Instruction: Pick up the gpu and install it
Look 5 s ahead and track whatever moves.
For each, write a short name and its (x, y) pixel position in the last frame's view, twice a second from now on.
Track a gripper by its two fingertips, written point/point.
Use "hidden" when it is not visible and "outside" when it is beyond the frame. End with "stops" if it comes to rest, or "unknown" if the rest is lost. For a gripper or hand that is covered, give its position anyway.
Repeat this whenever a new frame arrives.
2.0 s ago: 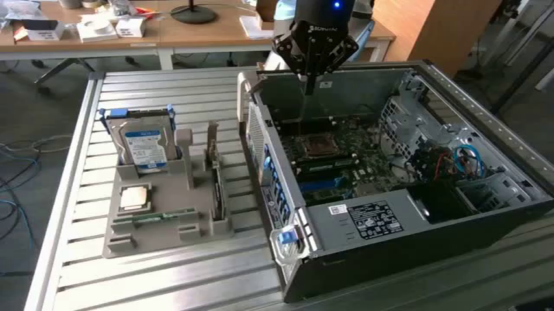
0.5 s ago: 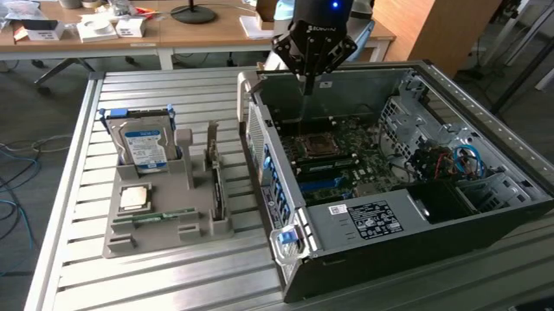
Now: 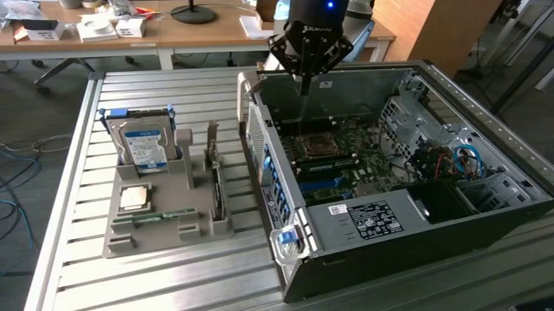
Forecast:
black two-finger gripper: (302, 95)/(306, 95) (297, 95)/(301, 95) (293, 96)/(297, 96) (288, 96)/(293, 96) (283, 97)/(287, 97) (278, 97)/(282, 97) (273, 97)/(277, 97) (268, 98)/(273, 98) (264, 98)/(268, 98) (259, 98)/(263, 98) (253, 99)/(258, 99)

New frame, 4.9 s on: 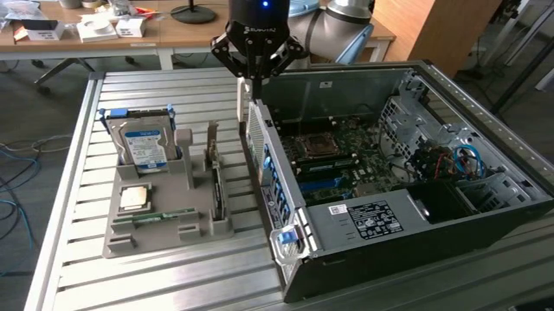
black two-finger gripper: (255, 98)/(259, 98) (248, 99)/(253, 99) (241, 100)/(246, 100) (233, 100)/(237, 100) (226, 100)/(231, 100) (220, 101)/(225, 101) (214, 101)/(219, 101) (207, 101)/(212, 101) (206, 104)/(212, 104) (207, 107)/(212, 107) (208, 110)/(213, 110)

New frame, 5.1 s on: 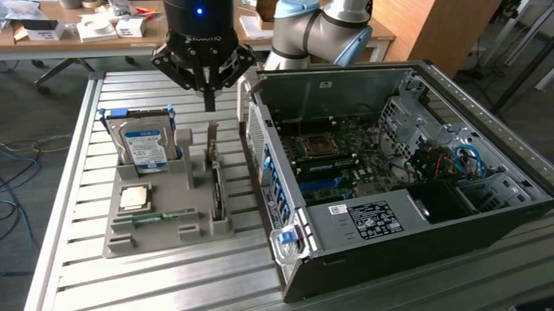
black two-finger gripper: (208, 111)/(213, 111) (208, 114)/(213, 114) (208, 118)/(213, 118) (208, 122)/(213, 122) (208, 126)/(213, 126) (208, 129)/(213, 129) (208, 130)/(213, 130) (207, 130)/(213, 130) (206, 130)/(214, 130) (203, 130)/(217, 129) (199, 130)/(221, 129)

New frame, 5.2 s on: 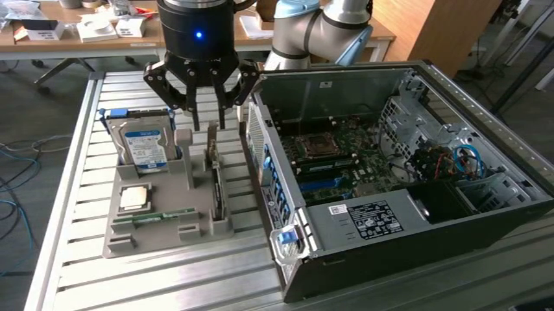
black two-finger gripper: (197, 130)/(222, 129) (198, 134)/(222, 132) (198, 137)/(222, 136) (198, 140)/(222, 138) (196, 140)/(225, 138) (196, 140)/(225, 138) (196, 142)/(225, 140) (196, 146)/(225, 144) (197, 150)/(225, 147) (198, 154)/(225, 151) (198, 158)/(226, 155)

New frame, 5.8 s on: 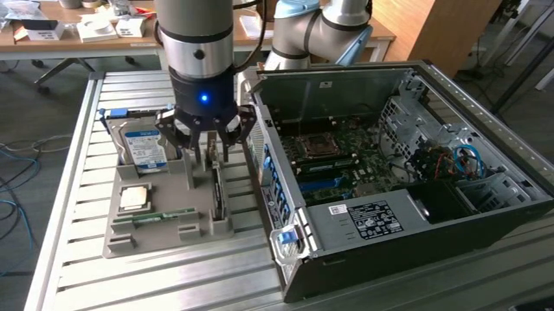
black two-finger gripper: (199, 164)/(226, 162) (199, 166)/(226, 164) (200, 169)/(226, 166) (201, 171)/(226, 168) (202, 172)/(227, 170) (202, 174)/(228, 172) (203, 177)/(228, 174) (203, 180)/(229, 177) (203, 182)/(229, 179) stops

